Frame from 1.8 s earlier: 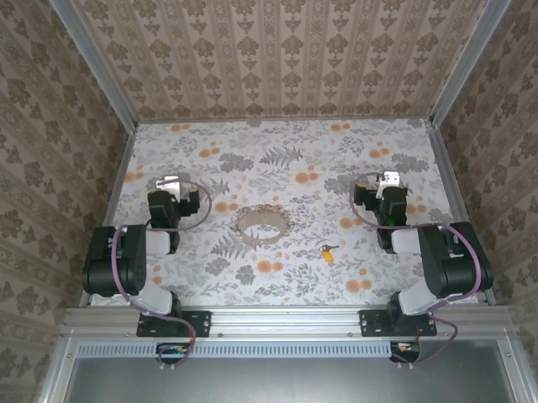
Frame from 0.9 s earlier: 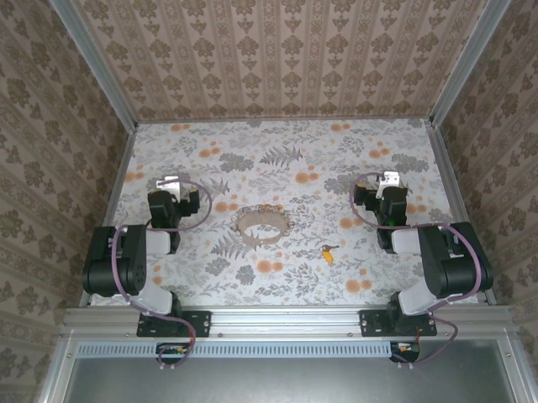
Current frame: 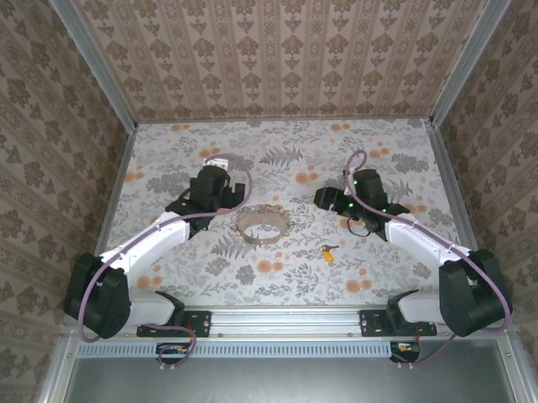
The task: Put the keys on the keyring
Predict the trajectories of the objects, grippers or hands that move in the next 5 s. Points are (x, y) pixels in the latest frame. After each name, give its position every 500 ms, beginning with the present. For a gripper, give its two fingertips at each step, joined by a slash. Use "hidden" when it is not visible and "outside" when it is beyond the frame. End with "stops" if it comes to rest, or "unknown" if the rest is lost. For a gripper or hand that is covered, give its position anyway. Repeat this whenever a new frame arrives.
robot's left gripper: (205, 182)/(236, 186) (221, 200)/(251, 202) (221, 202)/(250, 203) (222, 203)/(251, 205) (227, 204)/(255, 206) (243, 213)/(266, 221) (272, 225)/(282, 234) (278, 226)/(285, 233) (278, 226)/(284, 232) (279, 225)/(284, 231) (280, 226)/(282, 228)
robot's right gripper: (317, 196)/(335, 201) (294, 232)/(308, 237) (284, 231)/(295, 235) (276, 221)/(283, 224) (275, 218)/(283, 220) (284, 220)/(295, 222) (305, 219)/(319, 224) (313, 215)/(330, 221) stops

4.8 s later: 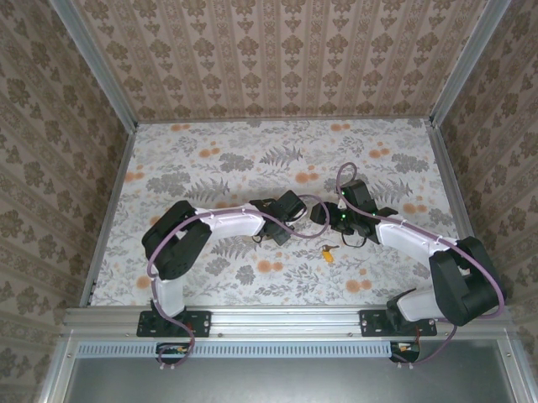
metal oval plate with keyrings: (262, 221) (270, 209) (277, 198) (285, 187) (294, 179) (285, 185) (292, 180) (292, 177) (291, 183) (295, 191) (296, 190)
robot's left gripper: (279, 226)/(283, 230) (282, 225)/(282, 225) (273, 190)/(273, 190) (272, 167)/(272, 167) (284, 159)/(284, 159) (288, 161)/(288, 161) (289, 158)/(289, 158) (290, 158)/(290, 158) (291, 159)/(291, 159) stops
robot's right gripper: (313, 215)/(330, 222) (313, 215)/(330, 221) (309, 194)/(324, 200) (306, 174)/(318, 179) (299, 159)/(305, 162) (300, 153)/(304, 154) (300, 159)/(303, 160) (293, 163)/(296, 163) (294, 155)/(297, 156) stops

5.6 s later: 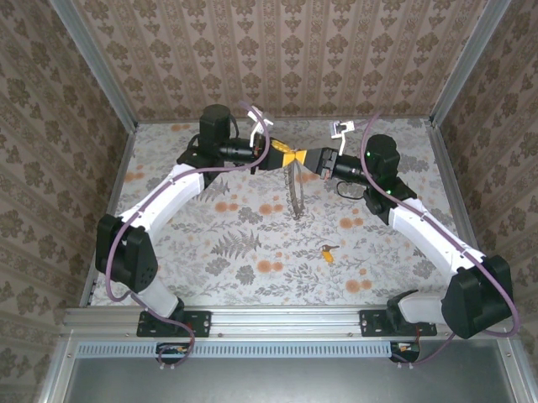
metal oval plate with keyrings: (295, 186) (292, 177) (289, 168) (289, 173) (288, 171) (287, 167) (288, 168) (290, 170) (292, 168) (298, 170) (302, 172)
robot's left gripper: (295, 156)/(295, 158) (282, 146)/(286, 153) (276, 136)/(281, 143) (284, 138)/(287, 144) (290, 139)/(292, 144) (290, 139)/(291, 143) (292, 140)/(293, 143) (293, 141)/(294, 142) (292, 144)/(292, 144) (292, 136)/(292, 136) (293, 143)/(293, 143)
robot's right gripper: (296, 155)/(296, 155) (298, 148)/(298, 148) (298, 144)/(298, 144) (299, 142)/(299, 142) (299, 142)/(299, 142) (299, 142)/(299, 142) (299, 142)/(299, 142) (299, 142)/(299, 142) (305, 139)/(309, 141) (309, 137)/(313, 139) (309, 137)/(311, 137)

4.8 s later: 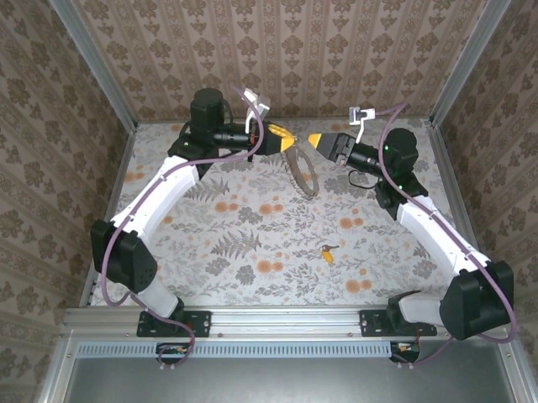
metal oval plate with keyrings: (303, 170) (300, 173) (297, 176) (293, 180) (292, 180) (295, 168) (297, 144) (298, 150) (294, 145) (295, 149) (292, 156)
robot's left gripper: (293, 140)/(293, 140) (293, 144)/(293, 144) (293, 144)/(293, 144) (294, 146)/(294, 146) (294, 141)/(294, 148) (279, 126)/(284, 134) (279, 111)/(281, 116) (285, 114)/(286, 118) (286, 120)/(287, 124) (288, 119)/(289, 122) (293, 121)/(294, 124)
robot's right gripper: (310, 137)/(312, 138) (303, 142)/(304, 142) (301, 143)/(302, 143) (297, 147)/(297, 147) (297, 147)/(297, 147) (302, 136)/(302, 136) (302, 120)/(302, 120) (303, 117)/(303, 117) (302, 120)/(302, 120) stops

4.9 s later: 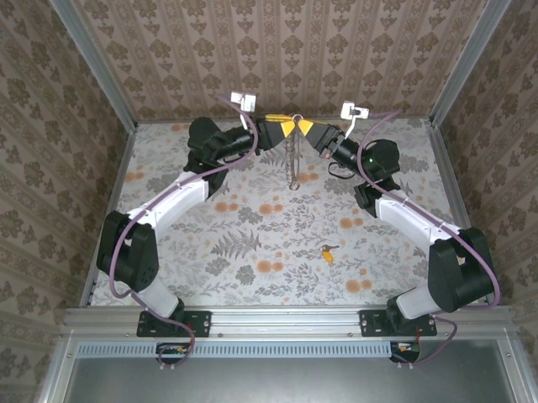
metal oval plate with keyrings: (293, 156) (291, 156) (291, 155) (296, 153) (297, 158) (291, 165) (293, 172) (295, 176) (297, 177) (299, 178) (304, 162)
robot's left gripper: (293, 121)/(293, 124) (294, 120)/(295, 123) (296, 121)/(296, 121) (296, 121)/(296, 121) (295, 124)/(295, 124) (293, 134)/(293, 134) (296, 146)/(296, 146) (298, 148)/(298, 148) (298, 148)/(298, 148) (298, 147)/(298, 147) (287, 124)/(291, 131)
robot's right gripper: (301, 121)/(301, 121) (300, 122)/(300, 122) (300, 122)/(300, 122) (300, 122)/(300, 122) (314, 123)/(315, 122) (312, 131)/(315, 129) (301, 141)/(303, 139) (300, 143)/(302, 142) (300, 145)/(301, 144) (301, 148)/(301, 147) (309, 134)/(309, 134)

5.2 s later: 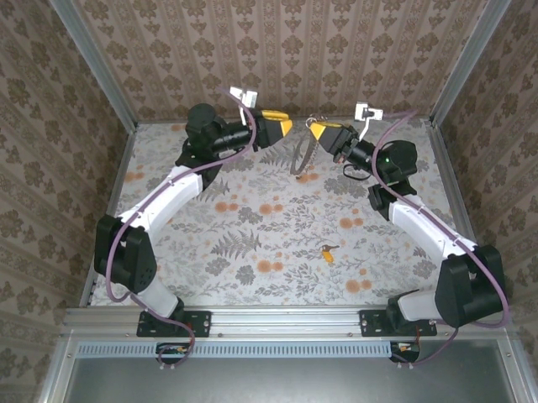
metal oval plate with keyrings: (306, 150) (306, 146) (303, 156) (303, 155) (304, 152) (303, 147) (307, 150) (309, 162) (298, 170) (298, 174) (295, 175)
robot's left gripper: (288, 118)/(291, 124) (301, 115)/(302, 119) (301, 115)/(303, 119) (299, 116)/(301, 119) (305, 114)/(306, 118) (308, 117)/(308, 120) (308, 119)/(308, 119) (305, 129)/(305, 129) (303, 142)/(303, 142) stops
robot's right gripper: (313, 125)/(313, 125) (312, 121)/(312, 121) (312, 120)/(312, 120) (312, 120)/(312, 120) (311, 121)/(311, 121) (311, 121)/(311, 121) (312, 123)/(313, 121) (328, 138)/(331, 135) (317, 142)/(319, 139) (309, 143)/(310, 141) (306, 145)/(306, 144)

